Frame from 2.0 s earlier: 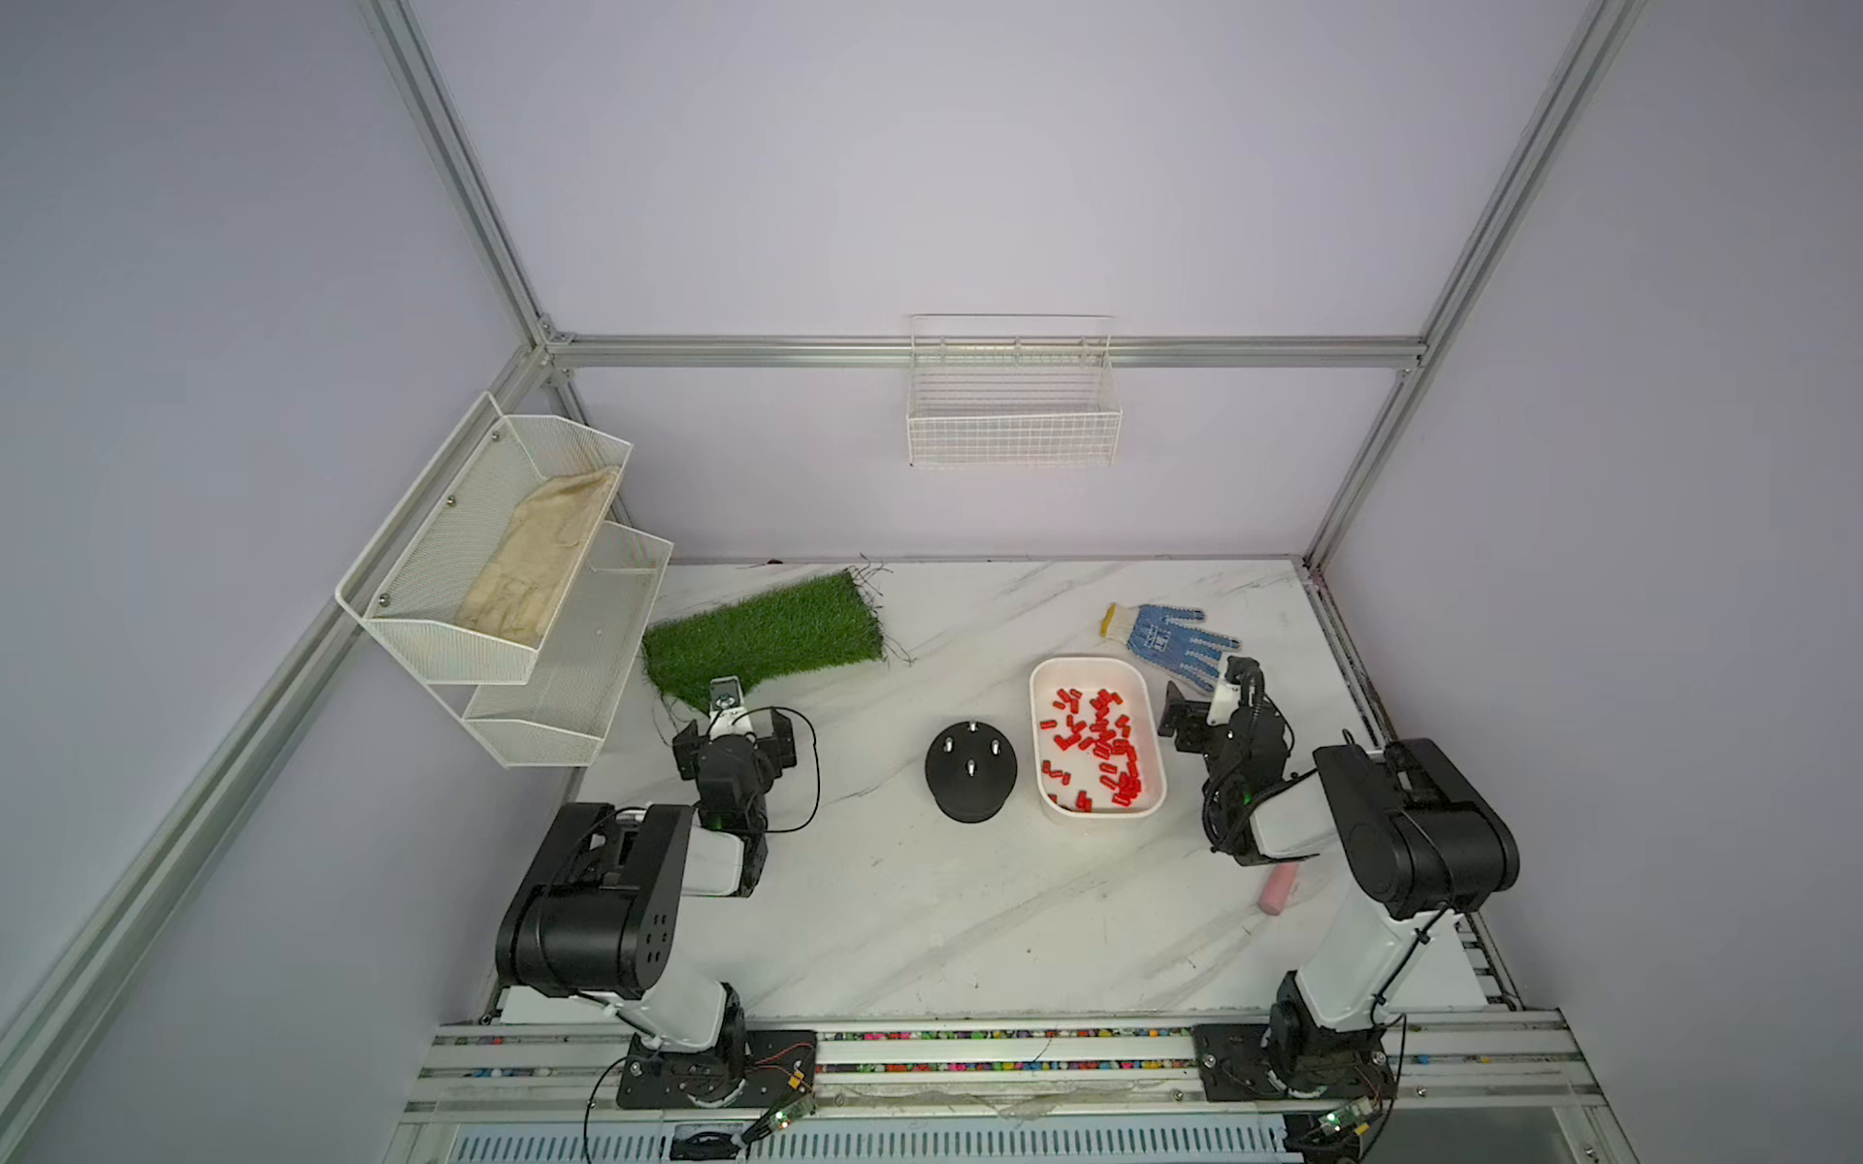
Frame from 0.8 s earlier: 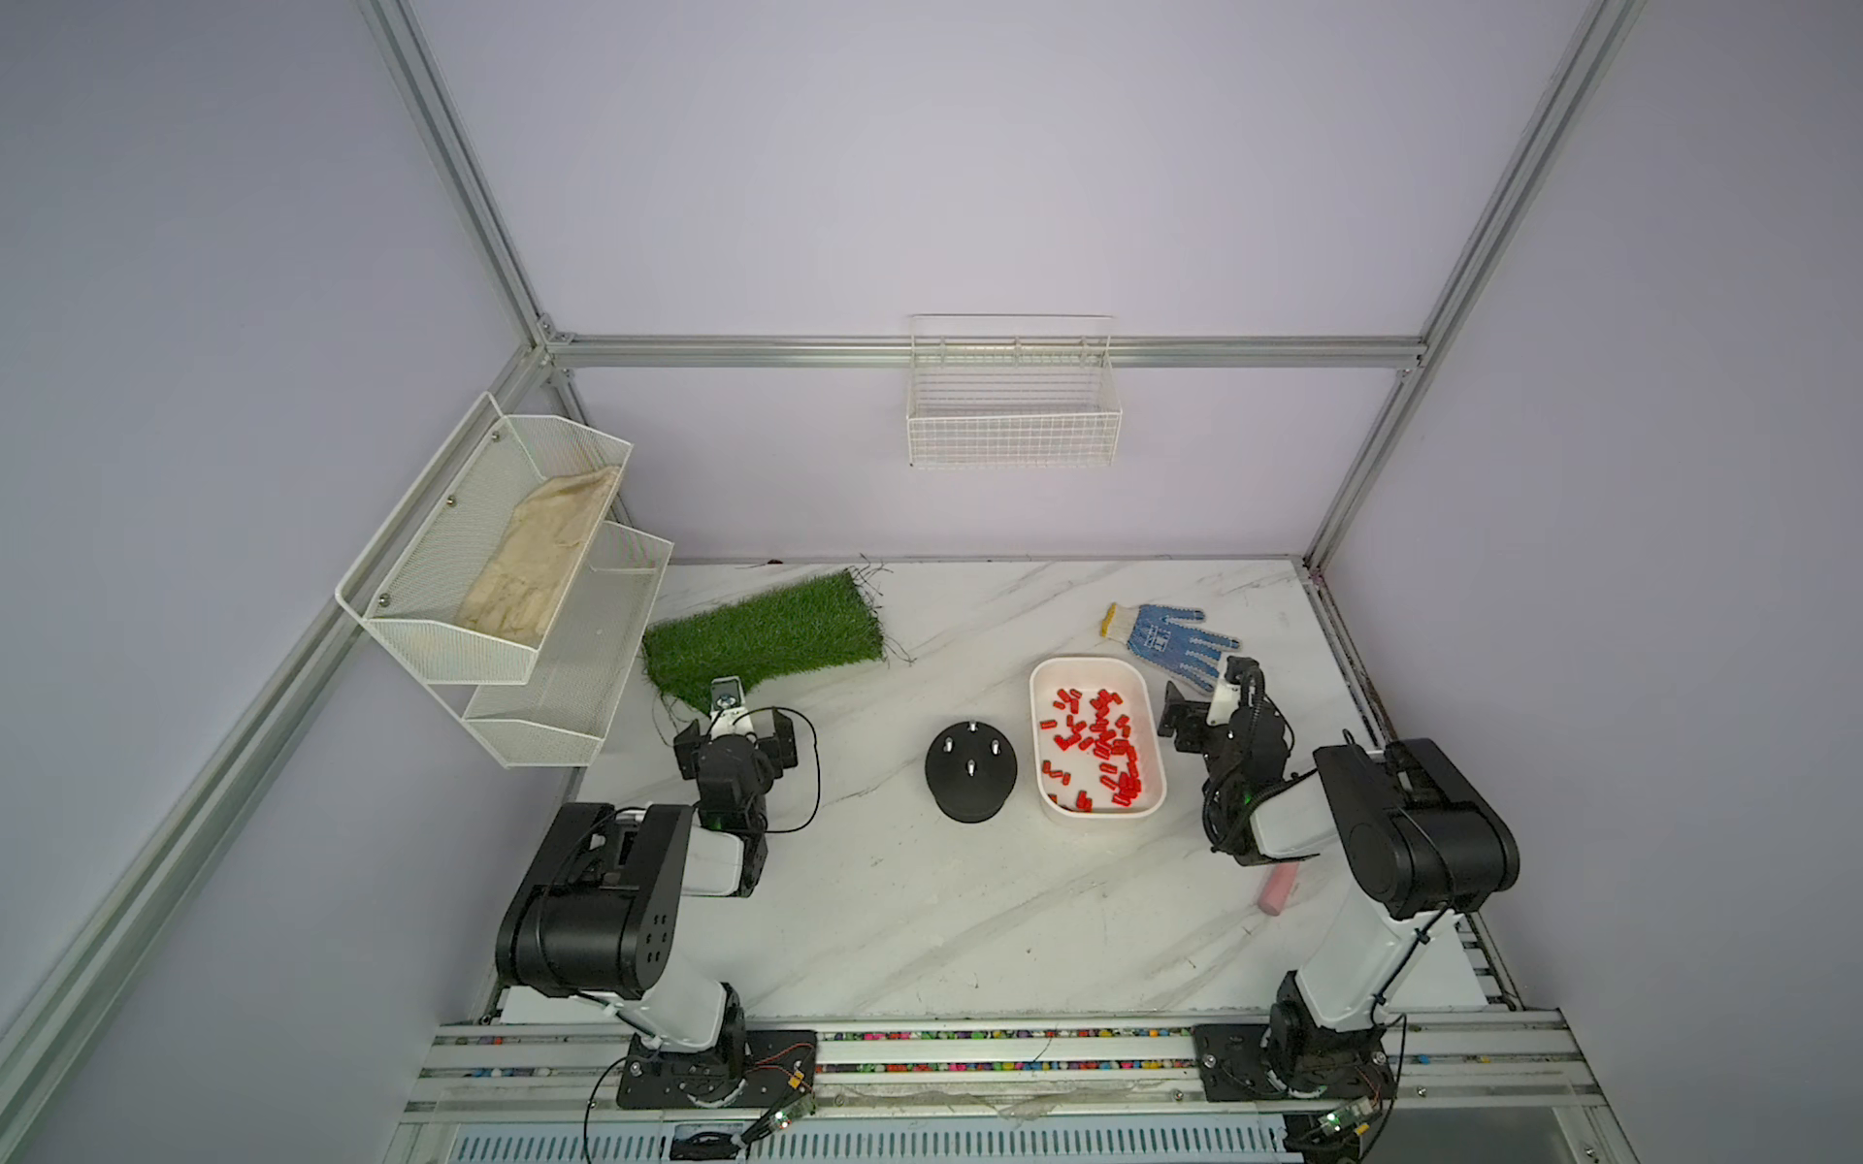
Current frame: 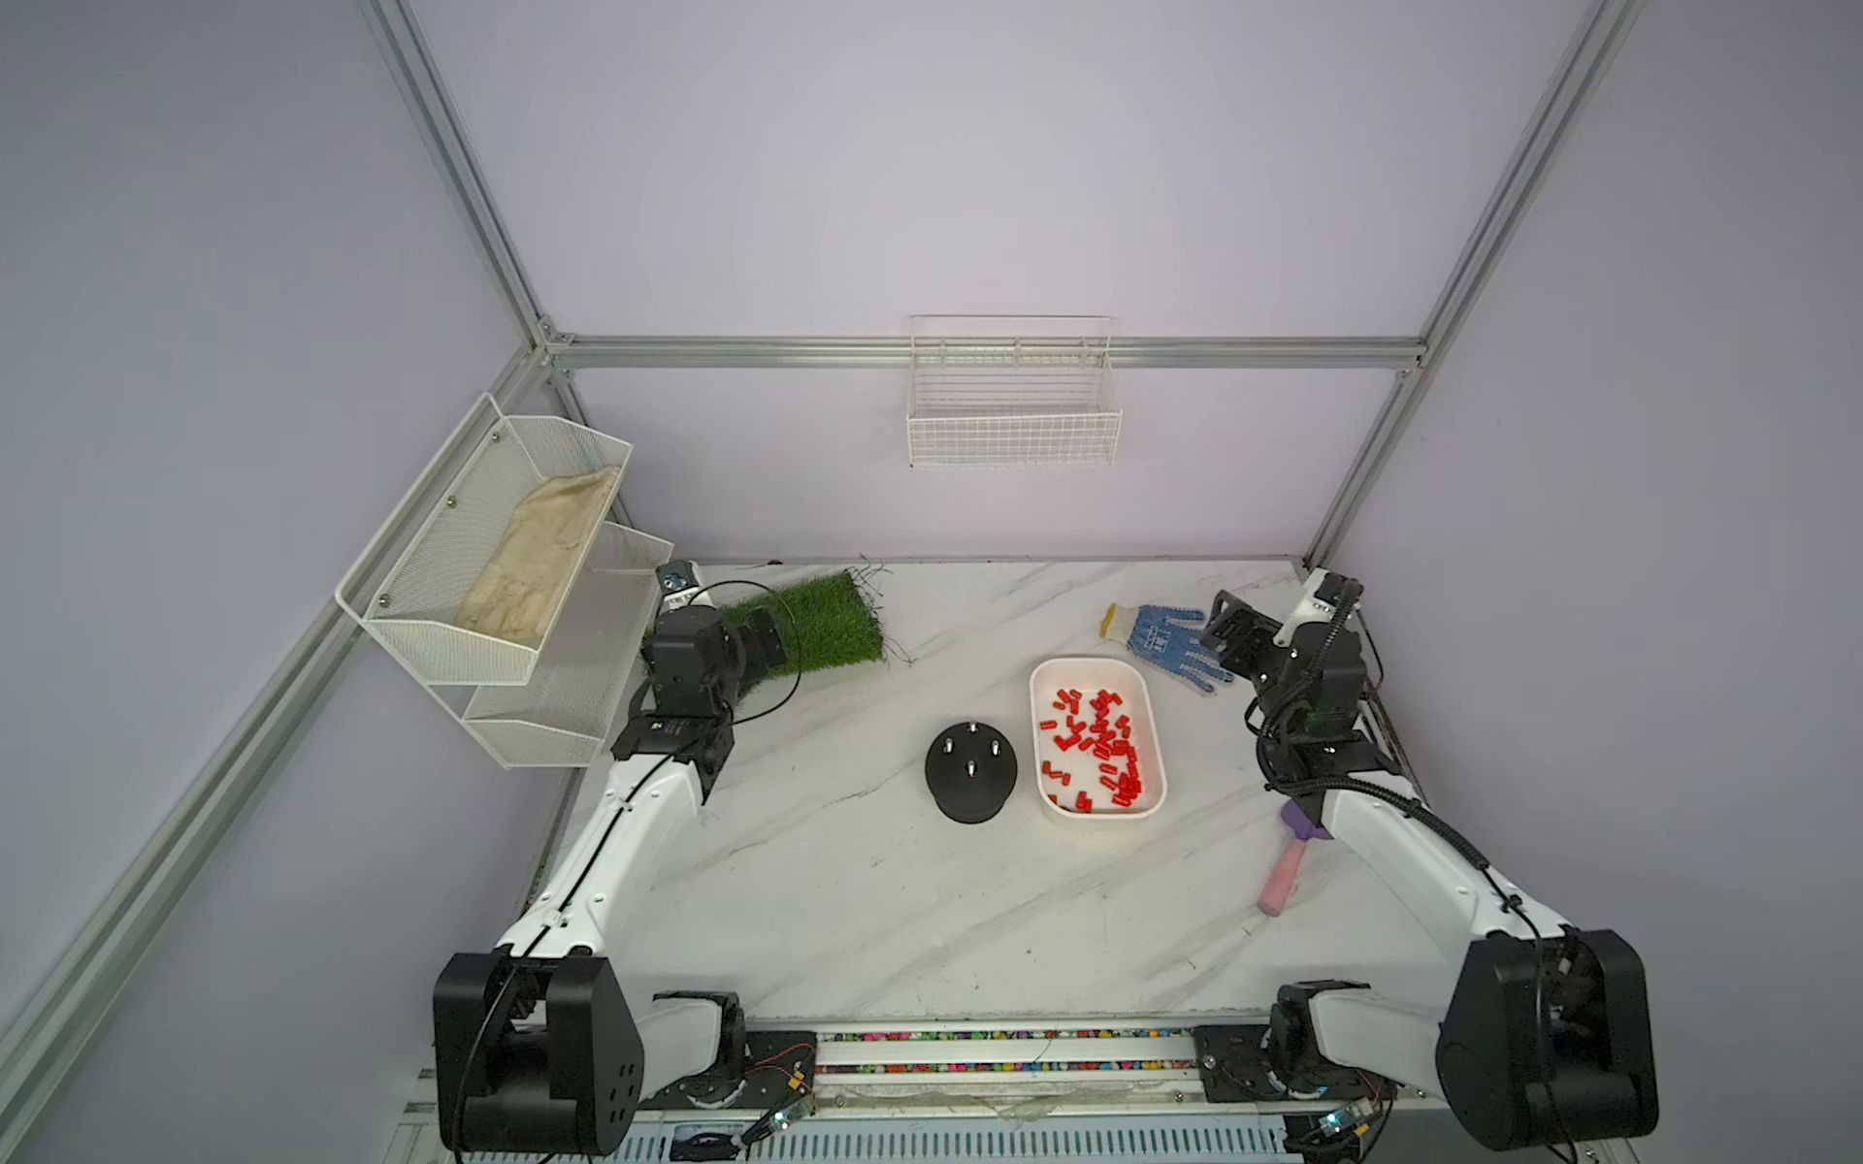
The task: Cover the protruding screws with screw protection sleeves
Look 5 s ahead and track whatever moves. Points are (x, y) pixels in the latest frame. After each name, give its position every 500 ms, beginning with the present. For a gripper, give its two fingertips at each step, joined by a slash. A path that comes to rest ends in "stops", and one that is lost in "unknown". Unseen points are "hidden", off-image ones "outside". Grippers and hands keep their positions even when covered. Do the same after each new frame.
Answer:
robot's left gripper: (686, 635)/(763, 613) (794, 682)/(852, 656) (867, 718)/(918, 702) (894, 735)/(944, 724) stops
robot's right gripper: (1223, 595)/(1283, 625) (1180, 621)/(1219, 647) (1114, 658)/(1143, 672) (1076, 715)/(1097, 721) (1051, 702)/(1069, 704) (1048, 718)/(1067, 718) (1043, 732)/(1062, 732) stops

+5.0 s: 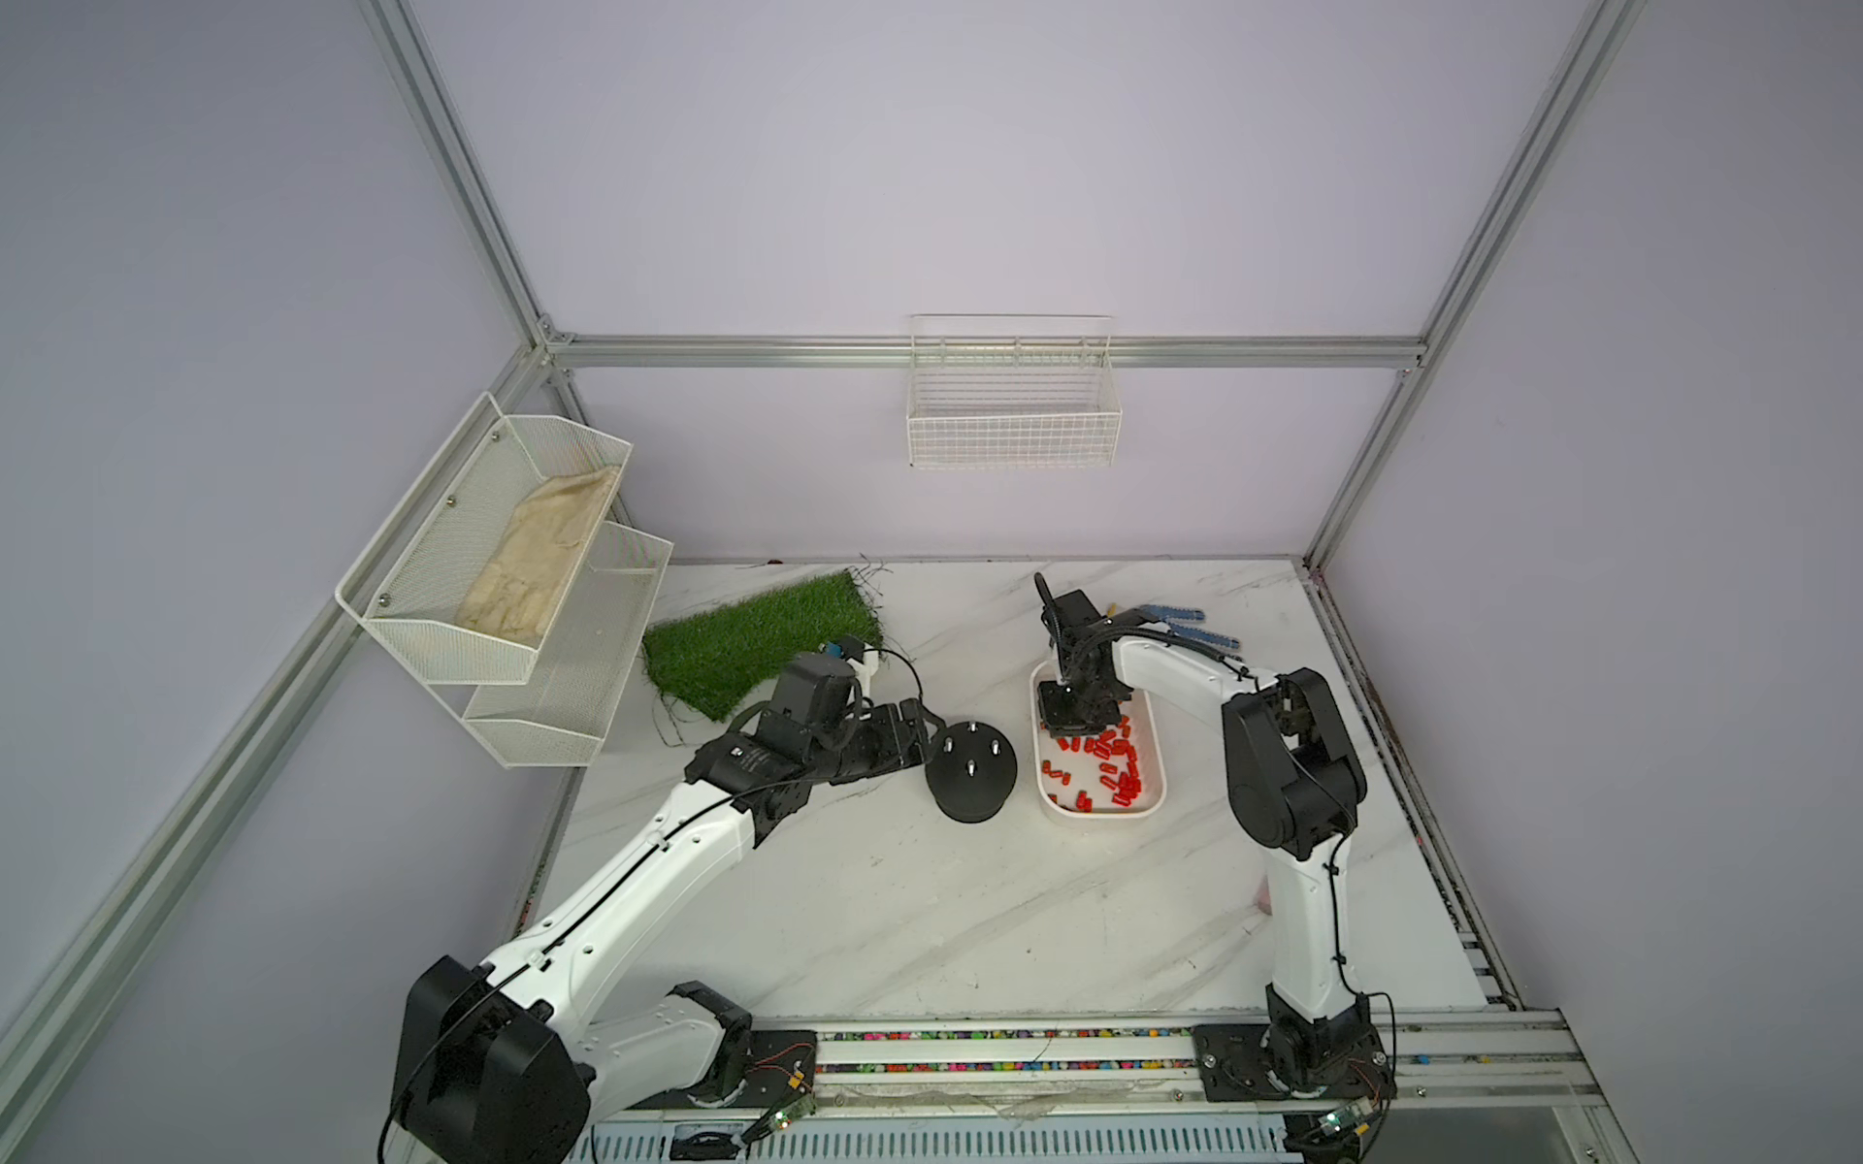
red screw sleeve: hidden hidden hidden hidden (1074, 640) (1065, 611) (1057, 605) (1054, 608) (1054, 609) (1054, 612) (1052, 624)
robot's left gripper: (893, 743)/(945, 728) (893, 743)/(945, 728) (892, 743)/(944, 727) (900, 737)/(943, 724) (945, 683)/(974, 673) (998, 611)/(1006, 607) (1042, 630)/(1047, 628) stops
robot's right gripper: (1050, 734)/(1066, 733) (1051, 736)/(1064, 736) (1055, 736)/(1060, 736) (1062, 695)/(1067, 695) (1068, 626)/(1073, 627) (1068, 594)/(1071, 596) stops

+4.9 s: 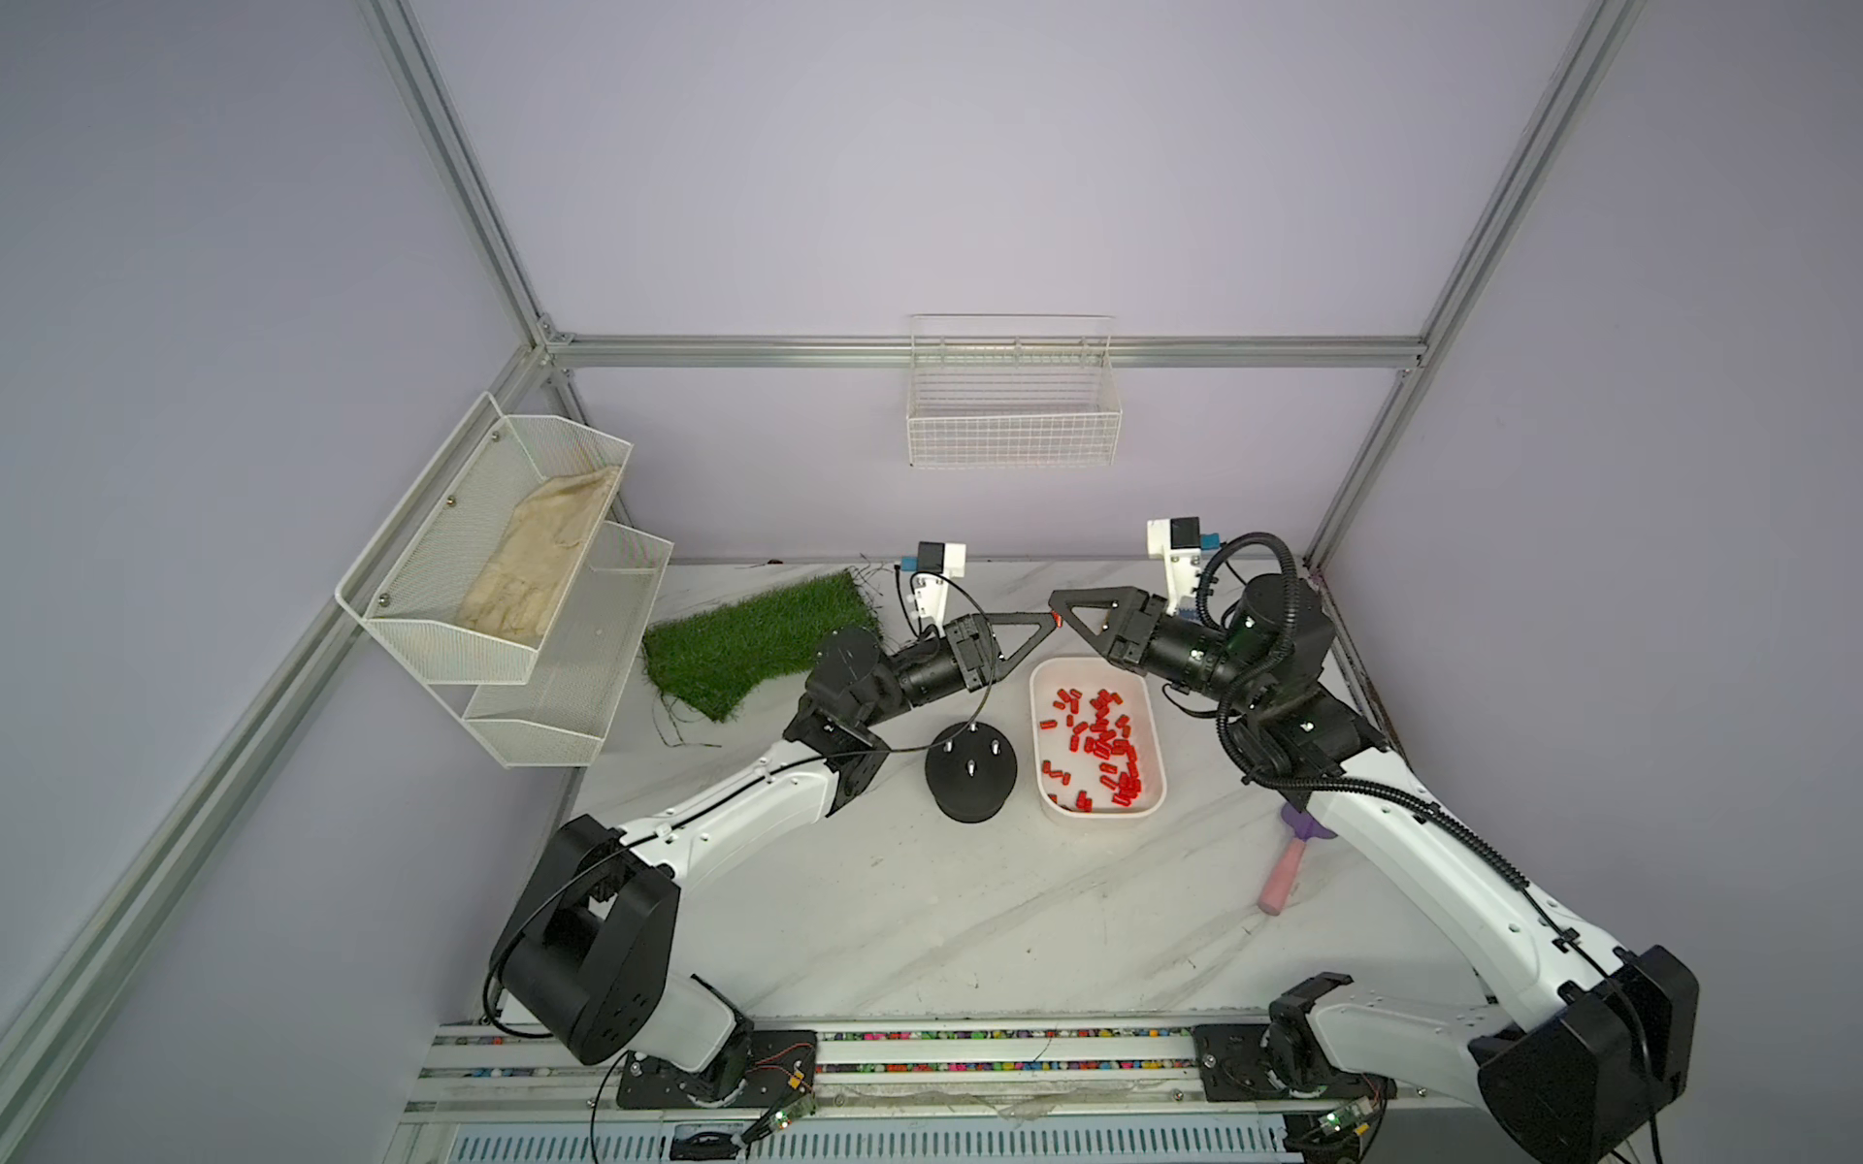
red screw sleeve: (1057, 617) (1032, 654) (1022, 683) (1022, 696) stops
robot's left gripper: (1052, 622)/(1052, 621) (1013, 655)/(1013, 655) (1014, 693)/(1014, 693) (1015, 699)/(1015, 700) (1017, 702)/(1017, 703) (1020, 705)/(1020, 706) (1020, 706)/(1020, 707) (1019, 710)/(1019, 710) (1010, 704)/(1015, 707) (959, 705)/(977, 702) (913, 737)/(939, 726)
robot's right gripper: (1054, 596)/(1060, 603) (1073, 615)/(1090, 618) (1052, 668)/(1059, 667) (1050, 686)/(1055, 684) (1042, 691)/(1046, 689) (1034, 690)/(1038, 688) (1031, 693)/(1033, 691) (1032, 697)/(1032, 697) (1034, 698)/(1035, 697) (1041, 682)/(1042, 682) (1048, 682)/(1049, 682)

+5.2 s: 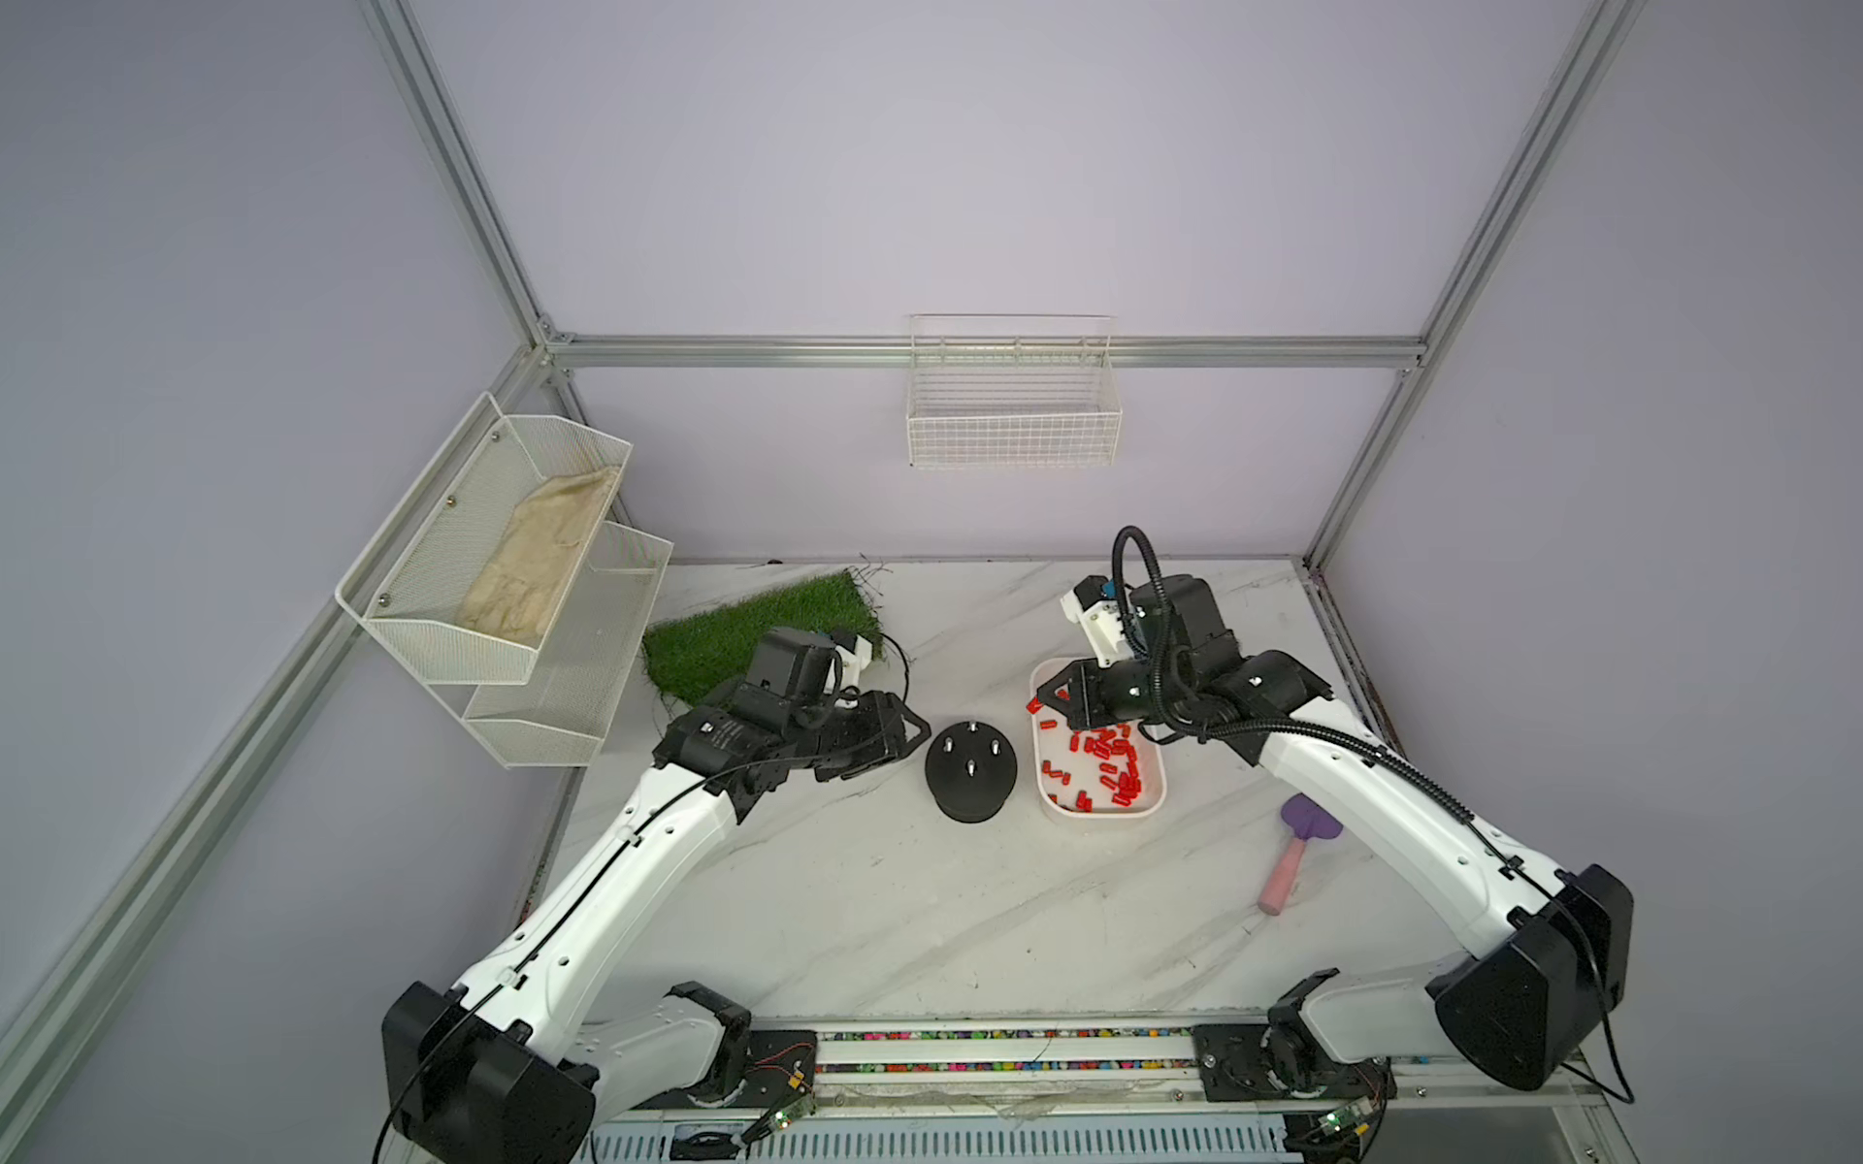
robot's left gripper: (900, 743)/(930, 731) (885, 756)/(918, 742) (874, 770)/(910, 753) stops
robot's right gripper: (1038, 695)/(1040, 695) (1004, 701)/(1007, 701) (978, 706)/(980, 705) stops

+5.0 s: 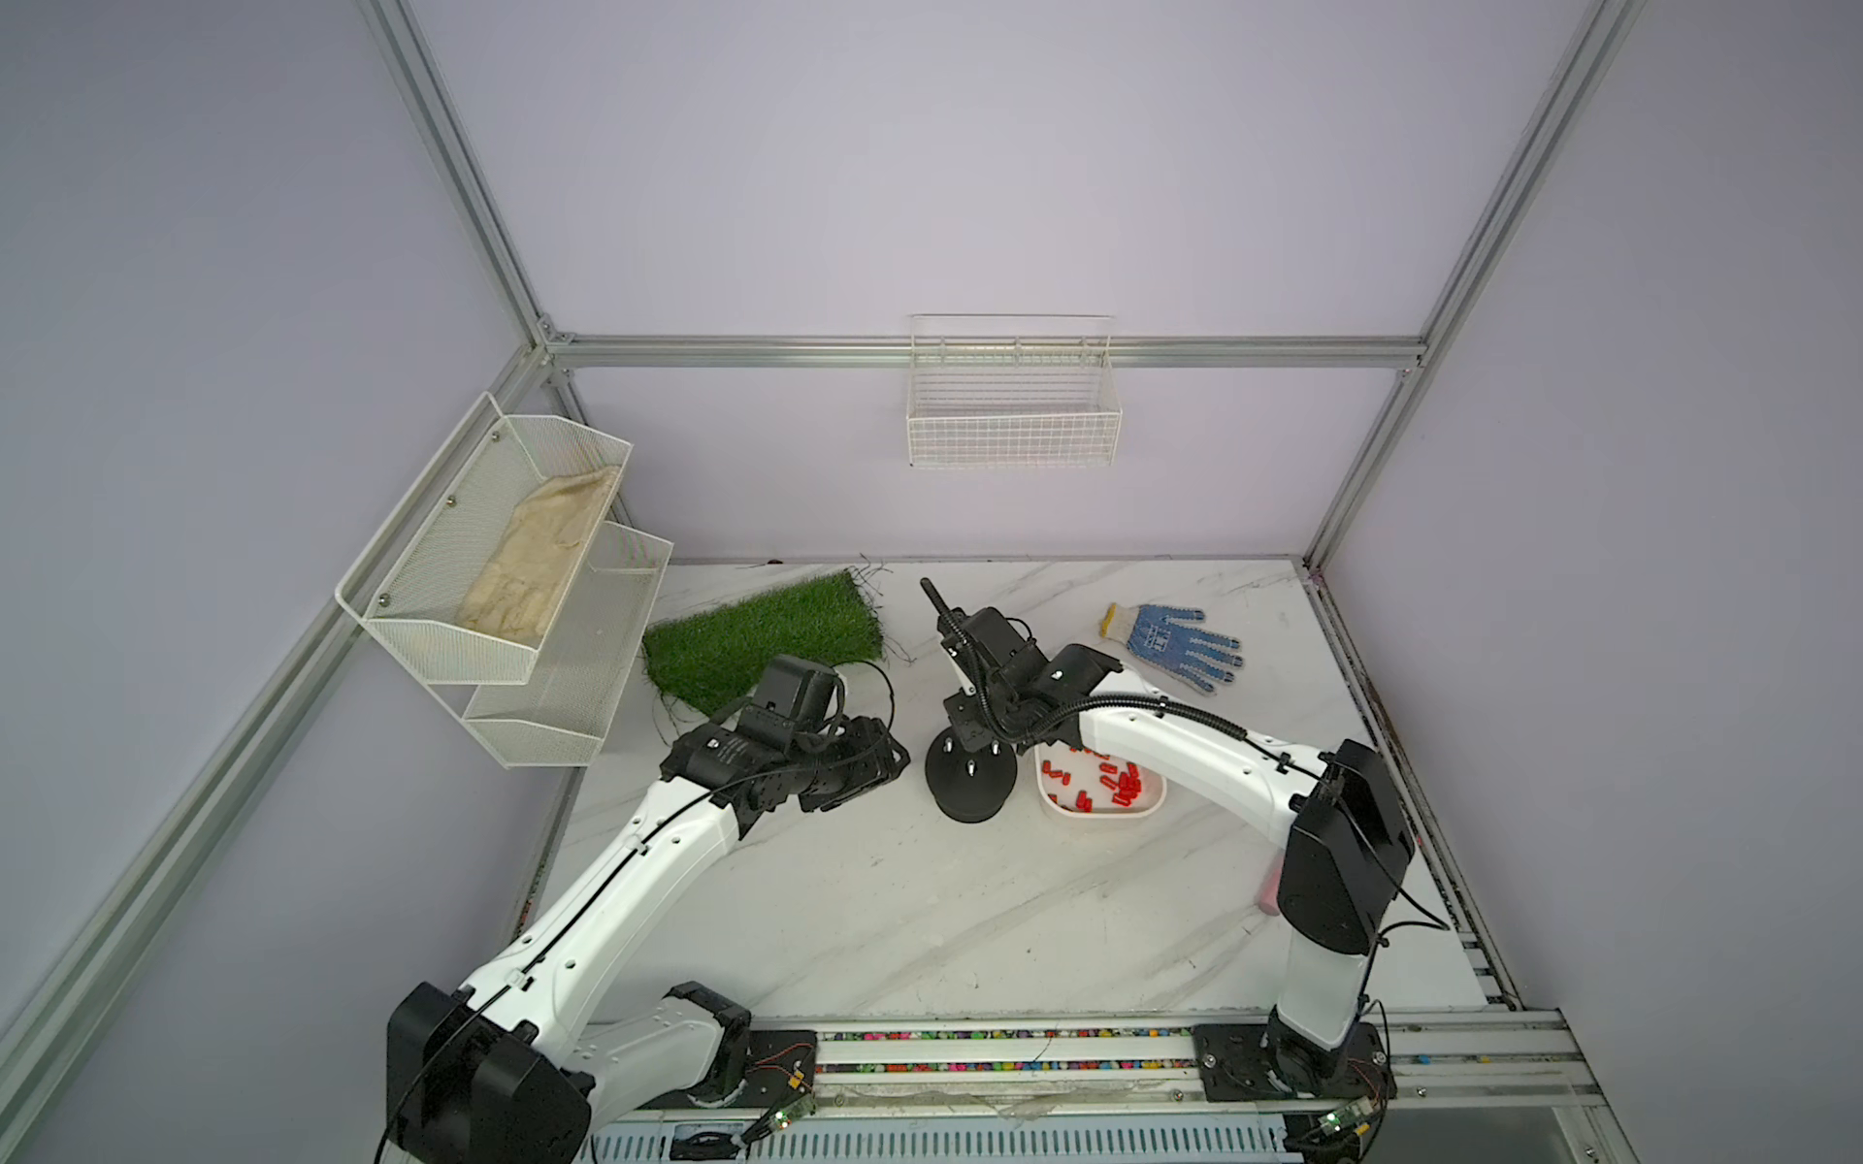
robot's left gripper: (870, 776)/(908, 758) (870, 776)/(908, 758) (870, 776)/(908, 758) (870, 778)/(907, 759) (870, 778)/(907, 760) (870, 778)/(907, 759) (870, 777)/(908, 758) (876, 774)/(916, 755) (927, 784)/(969, 771) (957, 771)/(999, 761) (957, 771)/(999, 761)
robot's right gripper: (968, 708)/(970, 708) (971, 711)/(972, 711) (969, 716)/(971, 715) (967, 717)/(970, 715) (962, 720)/(970, 716) (965, 718)/(967, 716) (970, 729)/(972, 728) (979, 705)/(989, 700) (1085, 693)/(1095, 692) (1089, 722)/(1098, 722) (1083, 733)/(1096, 733)

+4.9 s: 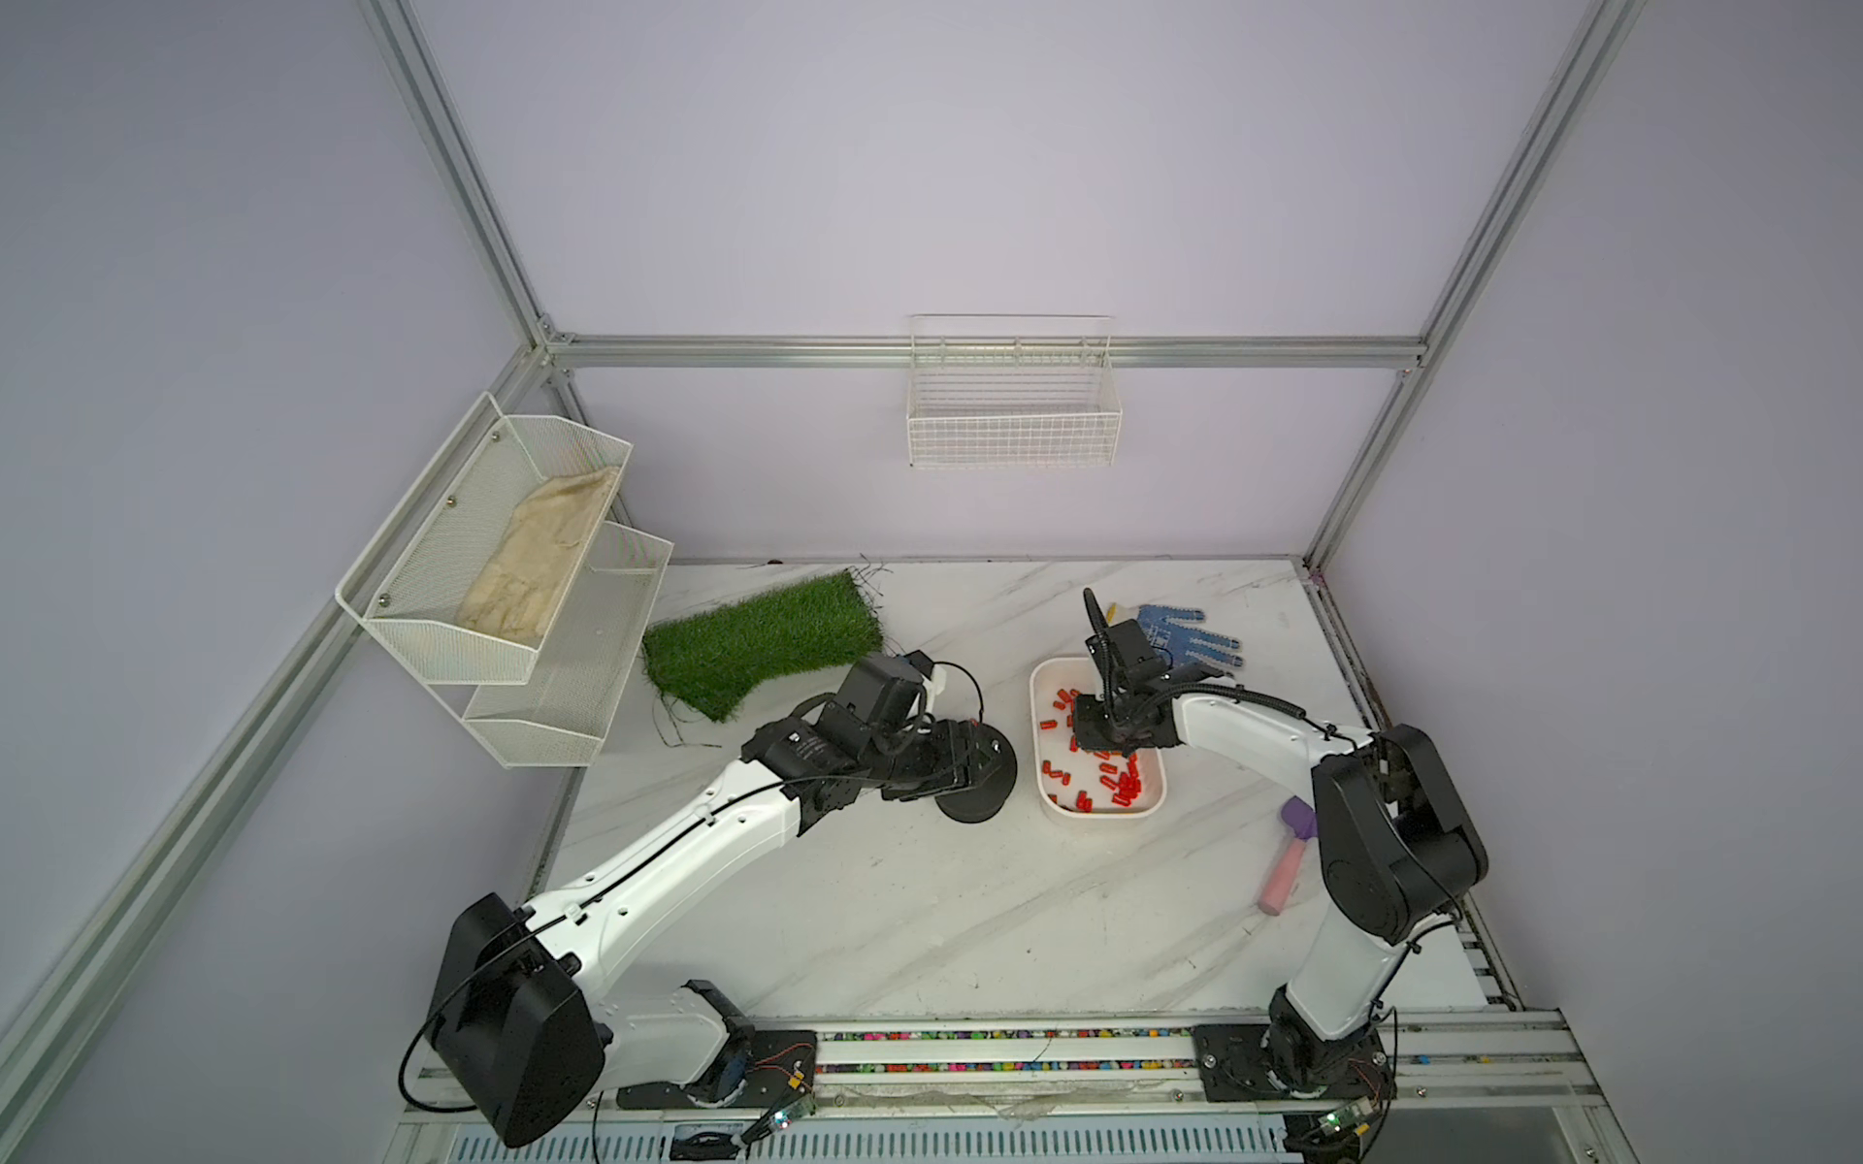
red screw sleeve: (1097, 751) hidden hidden hidden hidden hidden hidden (1095, 666) (1067, 668) (1033, 680) (1028, 690)
robot's left gripper: (957, 771)/(999, 761) (957, 771)/(999, 761) (957, 770)/(999, 760) (956, 770)/(998, 760) (956, 770)/(998, 760) (955, 769)/(998, 759) (937, 754)/(979, 740) (930, 723)/(967, 705) (981, 687)/(1002, 675) (1008, 684)/(1020, 671) (1019, 693)/(1031, 680)
robot's right gripper: (1085, 730)/(1097, 731) (1083, 734)/(1095, 734) (1081, 741)/(1095, 741) (1082, 745)/(1094, 746) (1081, 746)/(1095, 747) (1088, 748)/(1093, 749) (1098, 715)/(1101, 715) (1101, 674)/(1104, 674) (1068, 681)/(1071, 679) (1034, 695)/(1037, 692) (1028, 704)/(1031, 701)

